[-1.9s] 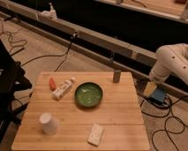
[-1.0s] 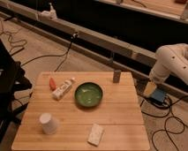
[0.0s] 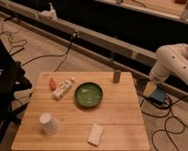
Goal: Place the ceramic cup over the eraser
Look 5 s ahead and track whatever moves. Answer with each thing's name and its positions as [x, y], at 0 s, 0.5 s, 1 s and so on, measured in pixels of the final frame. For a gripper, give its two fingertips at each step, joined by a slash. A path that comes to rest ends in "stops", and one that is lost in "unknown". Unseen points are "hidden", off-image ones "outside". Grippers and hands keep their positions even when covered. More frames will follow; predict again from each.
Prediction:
robot's right gripper: [146, 96]/[153, 80] [146, 95]/[153, 79] [136, 90]/[140, 76] [129, 90]/[130, 74] [129, 106]/[126, 85] [129, 110]/[125, 88] [116, 112]/[111, 91] [98, 121]/[90, 98] [73, 133]/[62, 110] [58, 140]/[45, 117] [58, 136]/[46, 113]

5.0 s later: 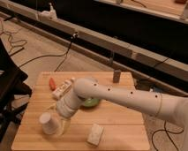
white ceramic cup: [48, 124] [48, 124] [48, 124] [48, 124] [48, 124] [48, 124] [46, 117] [51, 98] [53, 93] [64, 83] [83, 71]
robot's right gripper: [58, 136]/[46, 113] [49, 134]/[38, 112] [43, 132]/[32, 112] [44, 131]/[34, 112] [46, 129]/[39, 116] [42, 126]/[41, 123] [39, 119]/[38, 117] [44, 98]/[43, 97] [47, 92]/[46, 91] [58, 81]/[57, 80] [79, 68]/[79, 67]

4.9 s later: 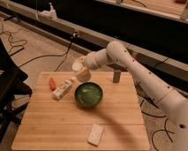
white ceramic cup: [82, 72] [90, 68] [102, 61] [116, 54] [118, 53] [121, 56] [121, 59] [120, 61] [119, 63] [118, 65] [119, 68]
robot's right gripper: [75, 70]/[75, 69] [90, 61]/[90, 60] [94, 58]/[95, 57] [117, 46]/[117, 45] [117, 45]/[118, 44] [120, 48]/[121, 47] [120, 52]/[121, 51] [118, 54]/[119, 53] [118, 56]/[119, 55] [118, 58]/[119, 57] [116, 61]/[122, 59]

